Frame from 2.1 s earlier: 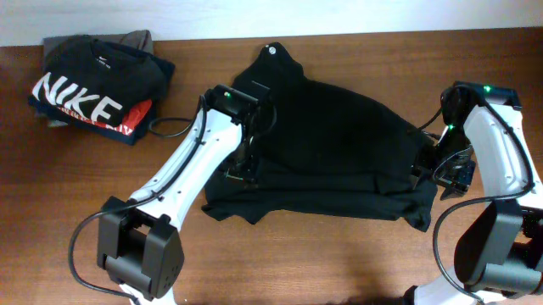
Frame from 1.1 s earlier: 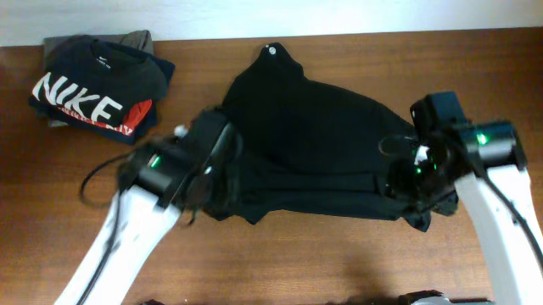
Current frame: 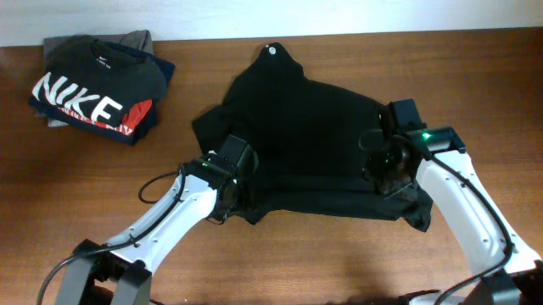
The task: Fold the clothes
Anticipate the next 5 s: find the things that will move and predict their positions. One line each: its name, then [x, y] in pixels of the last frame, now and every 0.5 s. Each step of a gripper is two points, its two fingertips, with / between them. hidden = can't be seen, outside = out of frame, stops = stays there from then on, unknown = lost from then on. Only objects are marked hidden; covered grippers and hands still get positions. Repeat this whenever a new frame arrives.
black t-shirt: [307, 150] [307, 150] [307, 150] [307, 150] [307, 150] [322, 146] [336, 143] stops
robot's left gripper: [216, 207]/[247, 203] [216, 209]/[243, 206] [222, 224]/[224, 223] [218, 229]/[222, 229] [217, 229]/[224, 229] [215, 229]/[226, 228] [218, 223]/[230, 222] [215, 153]/[218, 153] [231, 152]/[232, 152] [238, 159]/[238, 159] [235, 161]/[235, 161]
robot's right gripper: [371, 174]/[398, 187] [379, 182]/[400, 192] [388, 175]/[393, 177] [395, 164]/[395, 165] [394, 165]/[394, 165] [421, 151]/[421, 151] [445, 138]/[445, 139] [435, 127]/[435, 127] [393, 129]/[393, 130] [380, 132]/[381, 132] [383, 135]/[383, 135]

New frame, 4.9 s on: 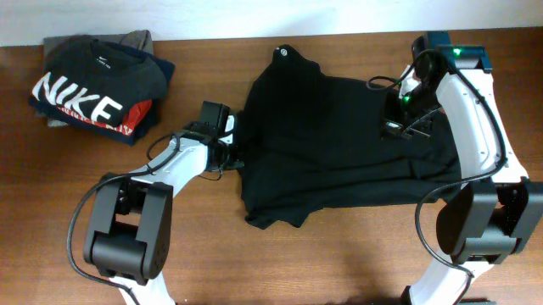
black t-shirt: [339, 142] [327, 146] [311, 149] stops
robot's left gripper: [237, 160]/[238, 160] [208, 171]/[208, 171] [170, 169]/[172, 169] [175, 146]/[180, 146] [185, 167]/[203, 167] [231, 202]/[256, 205] [238, 237]/[263, 233] [268, 235]/[290, 224] [259, 239]/[278, 222] [261, 227]/[270, 217] [264, 225]/[268, 222]
robot's right gripper: [382, 135]/[382, 135] [384, 137]/[384, 137] [386, 142]/[386, 142] [397, 149]/[397, 149] [417, 181]/[426, 185] [391, 208]/[403, 214] [396, 195]/[415, 209] [416, 193]/[437, 215] [415, 192]/[436, 214] [416, 190]/[437, 211] [422, 183]/[441, 204]

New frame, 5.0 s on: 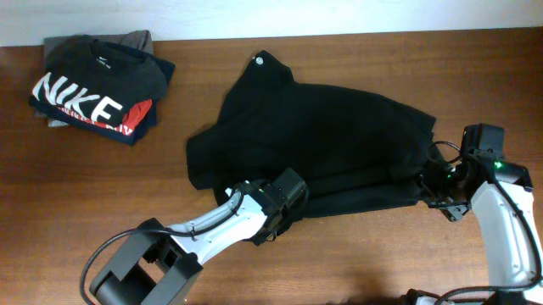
black t-shirt: [307, 149] [307, 149] [307, 149] [307, 150] [305, 156] [304, 165] [304, 167] stops
robot's left gripper: [264, 225]/[268, 222] [265, 224]/[267, 222] [266, 223]/[268, 221] [267, 223]/[267, 223] [254, 240]/[254, 239] [243, 248]/[245, 246] [239, 247]/[243, 244] [225, 272]/[240, 258] [230, 271]/[243, 254] [229, 261]/[240, 244] [233, 265]/[244, 249]
robot's right gripper: [422, 183]/[441, 204] [438, 188]/[454, 210] [437, 182]/[452, 203] [436, 196]/[439, 200] [443, 201]/[444, 202] [444, 213]/[444, 214] [448, 216]/[448, 217] stops

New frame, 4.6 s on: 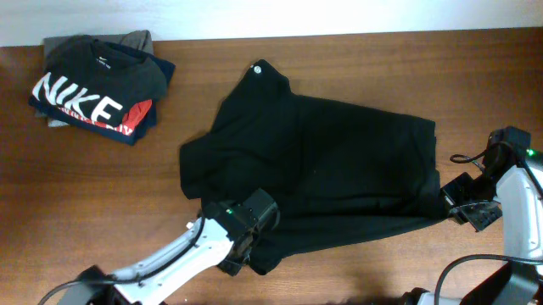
black t-shirt: [304, 170] [304, 170] [304, 170] [304, 170] [308, 172] [311, 173] [311, 166] [311, 160] [310, 155] stops
robot's left gripper: [230, 261]/[241, 244] [235, 262]/[242, 252] [239, 267]/[239, 267] [234, 264]/[234, 264] [236, 255]/[236, 255] [227, 252]/[227, 252] [230, 230]/[230, 230] [236, 182]/[236, 182] [225, 168]/[225, 168] [227, 167]/[227, 167] [231, 163]/[231, 163]
robot's right gripper: [449, 215]/[450, 216] [449, 215]/[450, 216] [449, 217]/[449, 218] [448, 219]/[449, 220] [456, 236]/[456, 236] [460, 237]/[461, 240] [462, 228]/[463, 230] [461, 221]/[462, 224] [460, 212]/[462, 216] [458, 194]/[460, 198] [454, 190]/[455, 192]

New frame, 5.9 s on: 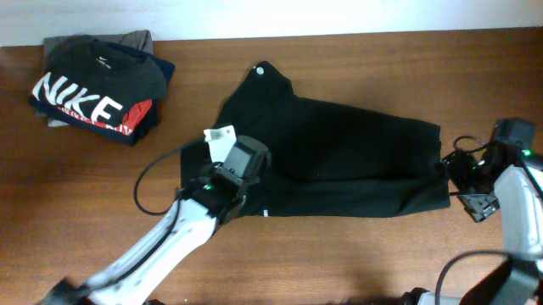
robot's left gripper: [218, 159]/[242, 153] [221, 170]/[247, 167] [225, 175]/[251, 172] [227, 179]/[252, 176] [227, 180]/[252, 177] [227, 187]/[254, 184] stops
robot's right gripper: [441, 172]/[467, 207] [449, 163]/[477, 198] [445, 157]/[471, 191] [445, 144]/[468, 178] [442, 159]/[465, 194] [436, 154]/[460, 183] [442, 180]/[456, 198] [436, 193]/[449, 211] [436, 190]/[449, 207] [441, 204]/[441, 204] [434, 201]/[437, 205]

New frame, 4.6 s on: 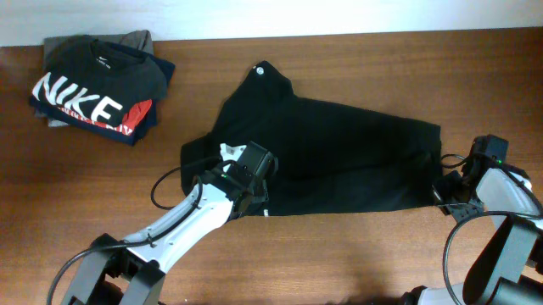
black t-shirt: [306, 152] [306, 152] [306, 152] [309, 155] [311, 158] [311, 158] [311, 158] [311, 158] [311, 158] [313, 160] [321, 168]
robot's right gripper: [441, 205]/[441, 205] [431, 199]/[435, 204] [424, 181]/[441, 207] [429, 197]/[431, 200] [442, 205]/[447, 211] [442, 198]/[458, 216] [436, 186]/[458, 207] [433, 194]/[449, 209] [437, 205]/[442, 210] [439, 216]/[440, 216] [451, 233]/[451, 233]

